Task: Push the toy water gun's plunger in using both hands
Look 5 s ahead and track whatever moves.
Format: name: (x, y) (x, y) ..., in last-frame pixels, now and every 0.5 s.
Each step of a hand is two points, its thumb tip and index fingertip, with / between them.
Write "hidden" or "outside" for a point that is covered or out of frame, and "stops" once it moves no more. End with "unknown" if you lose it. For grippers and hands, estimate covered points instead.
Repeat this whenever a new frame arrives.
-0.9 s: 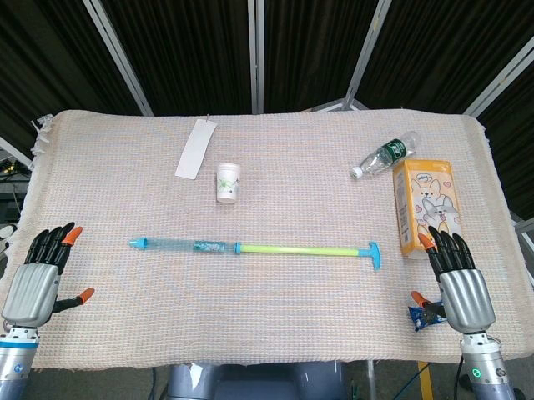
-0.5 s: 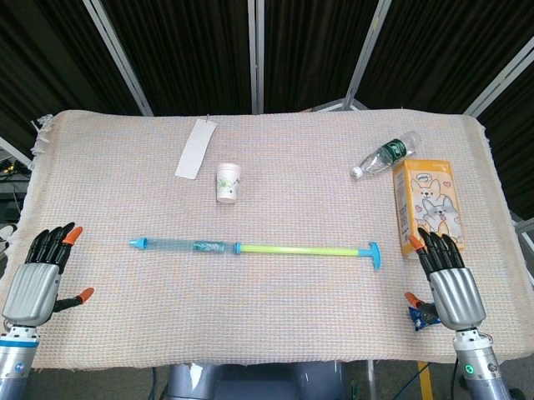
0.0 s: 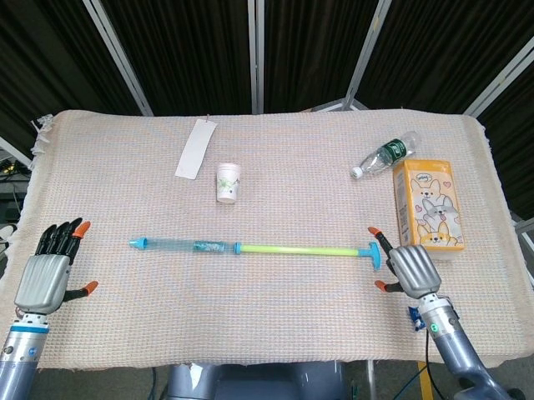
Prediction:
left robot hand: (96, 283)/(88, 223) (98, 280)/(93, 220) (98, 280)/(92, 220) (98, 280)/(92, 220) (118, 272)/(118, 224) (150, 261)/(156, 231) (165, 257)/(171, 233) (172, 253)/(177, 235) (175, 251)/(179, 236) (182, 247)/(185, 233) (199, 247)/(203, 233)
right robot hand: (376, 283)/(369, 228) (352, 265)/(348, 241) (350, 263)/(347, 244) (350, 260)/(346, 247) (350, 257)/(346, 247) (350, 256)/(348, 246) (352, 254)/(350, 244) (353, 252)/(352, 243) (355, 252)/(353, 243) (345, 250)/(343, 241) (318, 253)/(316, 244)

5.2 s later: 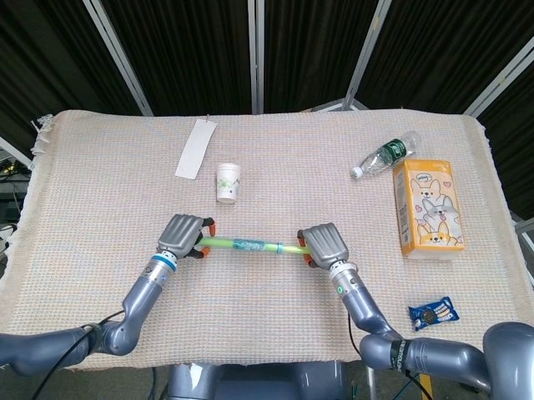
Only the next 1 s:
left robot hand: (209, 249)/(213, 235) (214, 251)/(219, 237) (202, 248)/(207, 216)
right robot hand: (305, 256)/(302, 246) (296, 254)/(294, 244) (310, 257)/(300, 222)

